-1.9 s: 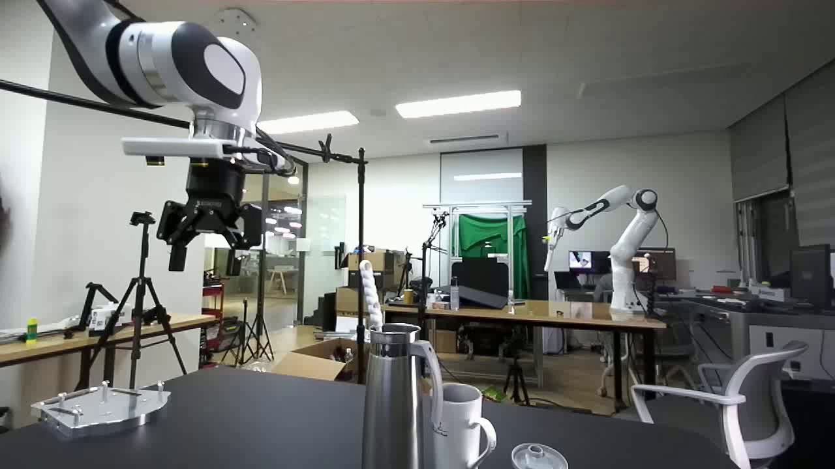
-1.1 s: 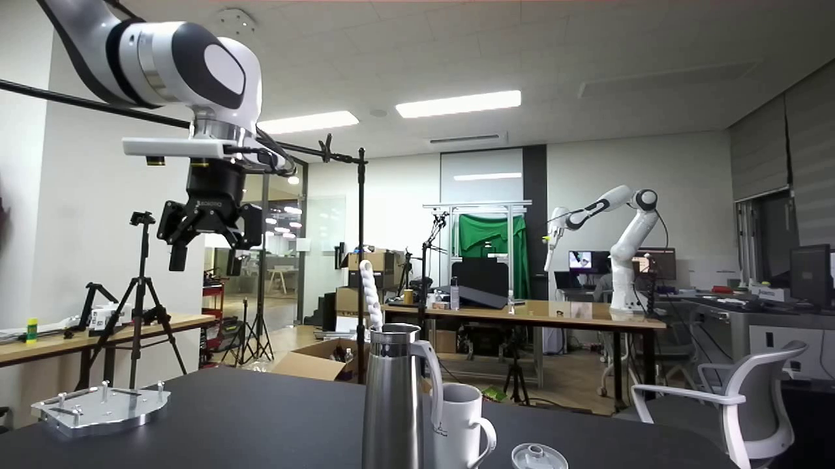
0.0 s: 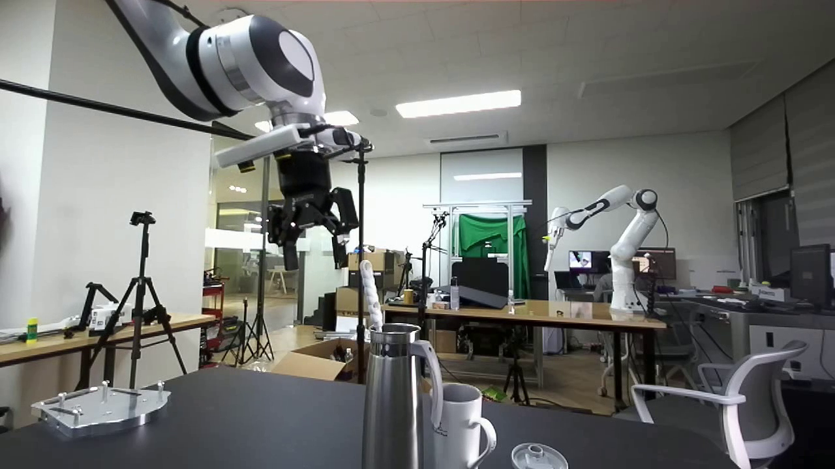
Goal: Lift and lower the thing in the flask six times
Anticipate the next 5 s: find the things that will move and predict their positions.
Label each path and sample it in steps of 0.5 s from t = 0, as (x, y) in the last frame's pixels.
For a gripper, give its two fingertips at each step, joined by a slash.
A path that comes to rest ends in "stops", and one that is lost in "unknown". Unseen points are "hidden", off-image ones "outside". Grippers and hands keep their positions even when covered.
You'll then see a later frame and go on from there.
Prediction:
white twisted stick: (380, 334) (380, 334) (380, 334) (380, 334) (380, 334) (383, 330) (383, 327) (375, 335) (378, 337) (385, 306) (387, 307)
gripper: (338, 263)/(293, 270) (368, 248)/(327, 259) (383, 268)/(344, 274) (380, 294)/(354, 296) (375, 302)/(369, 302) (376, 300)/(371, 299) (385, 268)/(379, 268) (376, 280)/(370, 278) (377, 301)/(371, 299) (377, 258)/(370, 257) (382, 299)/(375, 297)

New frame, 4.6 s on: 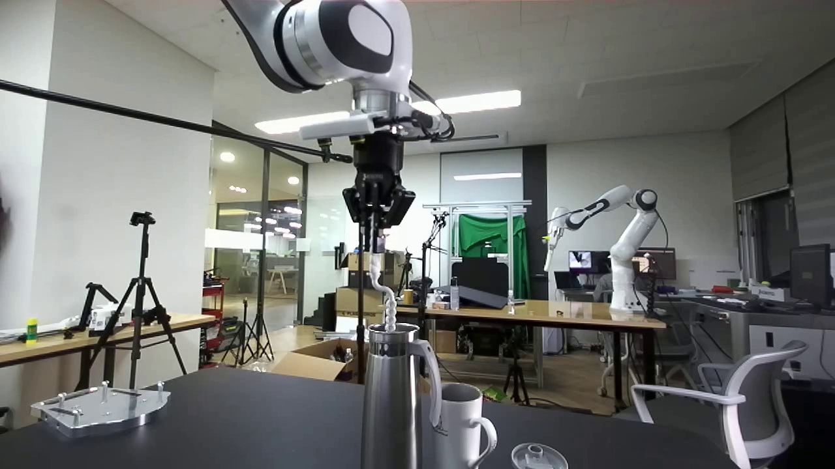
white twisted stick: (386, 298) (387, 309) (389, 319) (391, 290) (384, 334) (387, 304) (382, 303) (380, 301) (379, 299) (371, 335) (377, 319)
steel flask with handle: (395, 401) (395, 401) (395, 401) (395, 401) (389, 401) (389, 401) (388, 401) (381, 401) (374, 401) (366, 401) (365, 401)
gripper: (379, 253)/(372, 252) (386, 306)/(379, 303) (387, 277)/(381, 275) (389, 246)/(382, 244) (389, 303)/(382, 301) (386, 248)/(379, 247) (384, 275)/(377, 273) (381, 300)/(374, 298) (380, 250)/(373, 249) (378, 308)/(371, 306) (384, 284)/(377, 282)

